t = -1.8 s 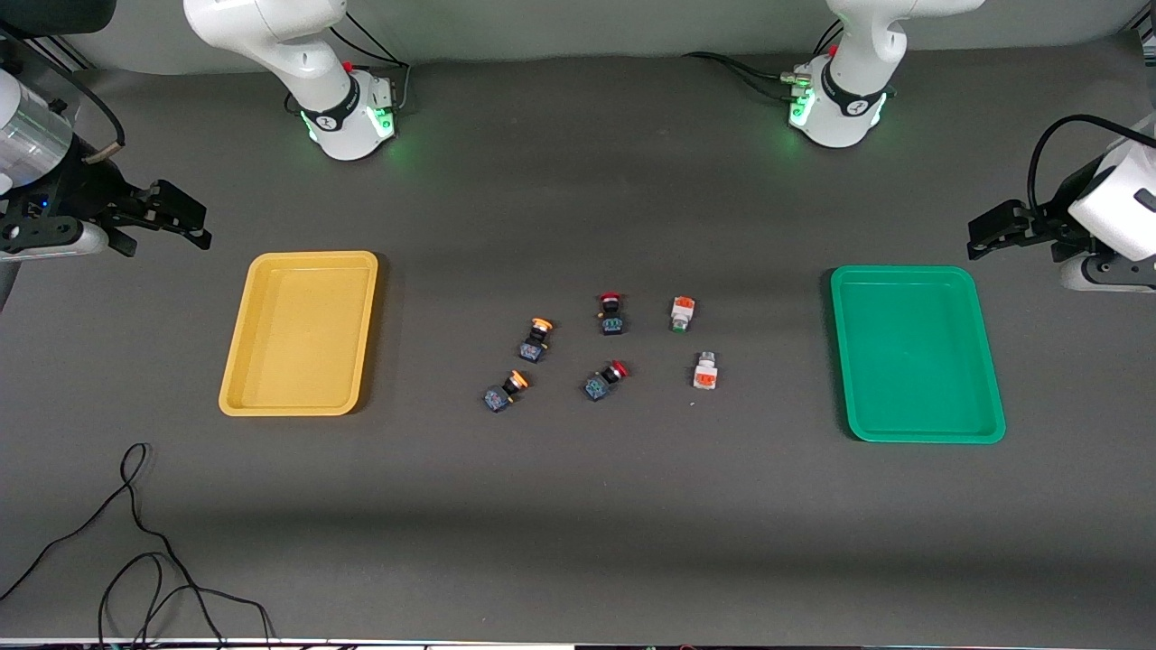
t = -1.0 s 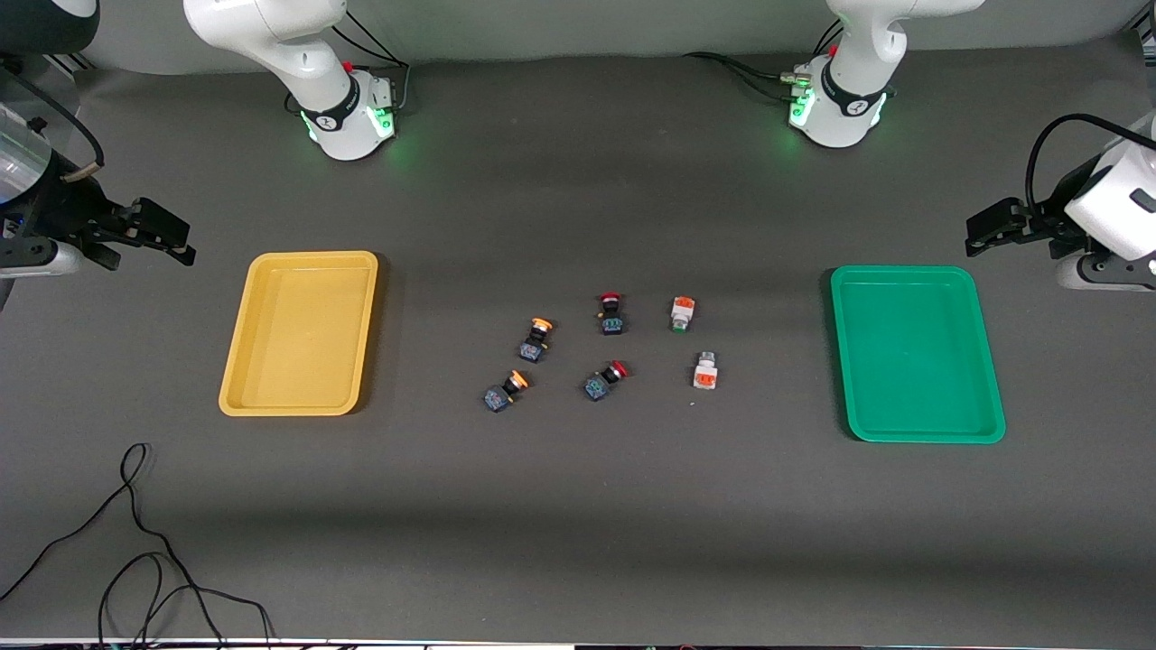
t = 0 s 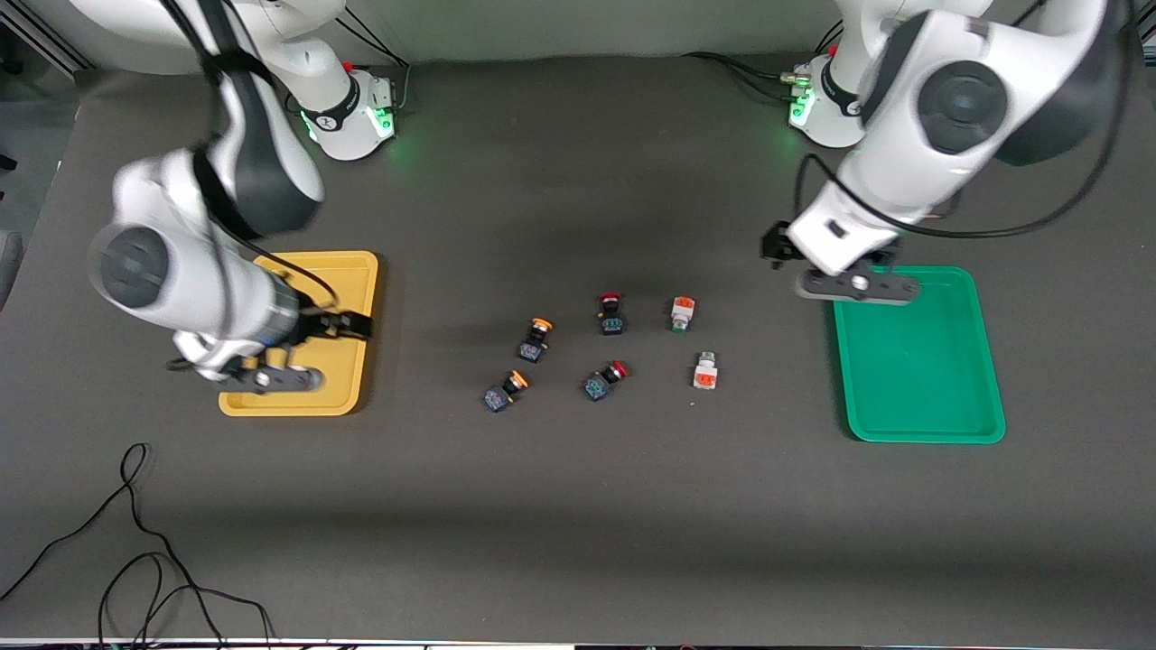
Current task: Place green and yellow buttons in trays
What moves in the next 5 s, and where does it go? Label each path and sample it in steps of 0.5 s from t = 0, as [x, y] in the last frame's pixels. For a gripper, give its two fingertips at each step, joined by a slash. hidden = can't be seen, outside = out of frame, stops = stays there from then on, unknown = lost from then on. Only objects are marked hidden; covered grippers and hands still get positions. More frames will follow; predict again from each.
yellow-capped black button: [506, 390] [506, 390] [506, 390] [506, 390] [451, 387] [374, 378] [315, 354] [275, 338] stops
white and orange button with green cap: [683, 312] [683, 312] hidden hidden hidden hidden hidden [889, 334] [914, 350] [892, 359] hidden
robot's left gripper: [776, 263]/[841, 267] [716, 245]/[779, 248] [688, 274]/[742, 274] [666, 309]/[713, 311] [662, 312]/[704, 315] [671, 317]/[691, 317] [732, 332]/[756, 328] [893, 330]/[918, 328] [895, 352]/[917, 352] [885, 358]/[911, 358] [922, 370]/[979, 369]
robot's right gripper: [309, 336]/[365, 335] [424, 379]/[467, 395] [469, 389]/[506, 412] [481, 397]/[506, 413] [468, 403]/[486, 414] [343, 389]/[363, 395] [269, 354]/[290, 356] [249, 348]/[284, 349] [391, 329]/[437, 339] [507, 311]/[549, 328] [519, 333]/[557, 351]

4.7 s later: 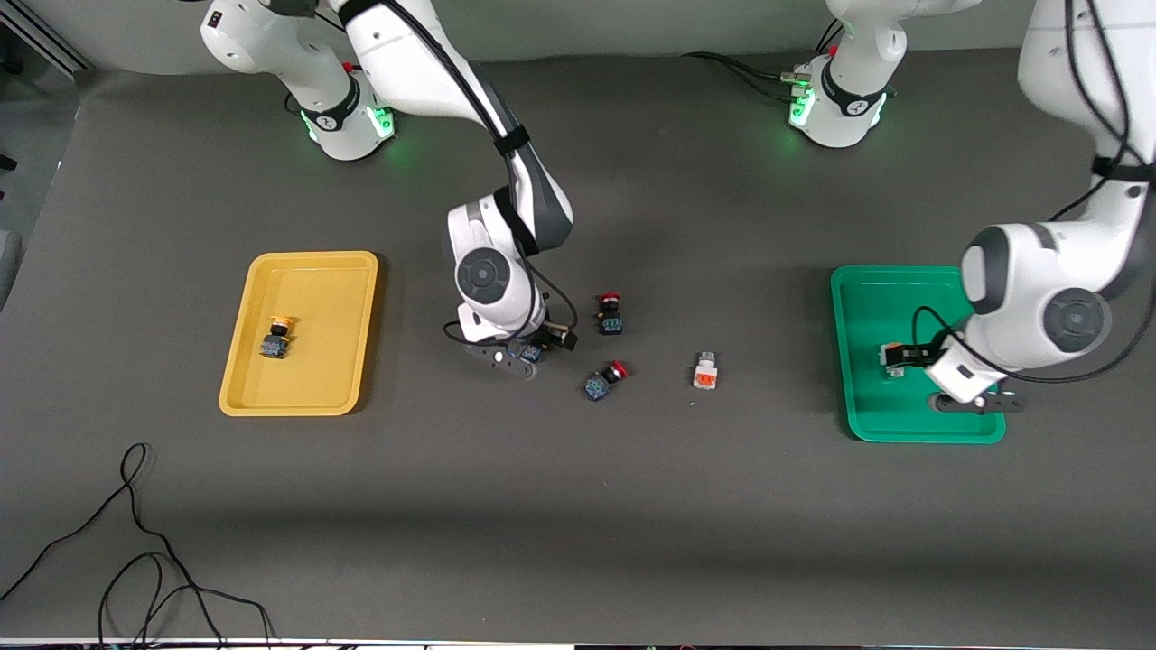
yellow-capped black button: [535, 339] [534, 344] [515, 351] [422, 364] [328, 377] [291, 386] [309, 368] [328, 357] stops
white and orange button: [704, 370] [704, 370] [704, 370] hidden hidden hidden [977, 334] [976, 349] [952, 354] stops
robot's left gripper: [894, 362]/[940, 361] [914, 377]/[973, 376] [758, 375]/[814, 374] [679, 373]/[728, 377] [689, 376]/[715, 377] [721, 369]/[744, 367] [912, 344]/[938, 340] [989, 360]/[1014, 357] [938, 360]/[959, 358] [957, 355]/[998, 352] [994, 345]/[1057, 341]
robot's right gripper: [520, 324]/[561, 342] [525, 338]/[550, 349] [507, 351]/[526, 359] [401, 360]/[424, 367] [295, 374]/[316, 376] [285, 389]/[305, 390] [305, 370]/[325, 372] [318, 355]/[343, 357] [278, 358]/[322, 363] [191, 353]/[245, 355] [136, 329]/[196, 328]

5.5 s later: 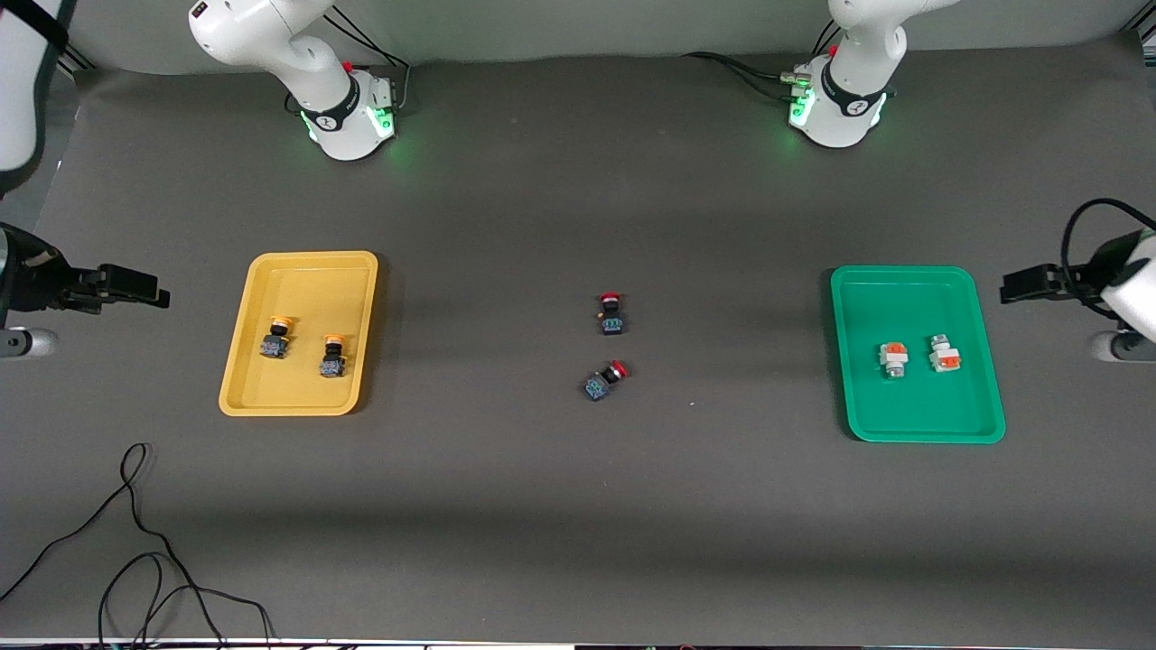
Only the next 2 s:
robot's left gripper: [1006, 296]/[1080, 297] [973, 280]/[1048, 285] [966, 264]/[1044, 268] stops
robot's right gripper: [104, 306]/[166, 301] [121, 294]/[185, 286] [155, 278]/[219, 270] [113, 250]/[174, 245] [125, 253]/[187, 246]

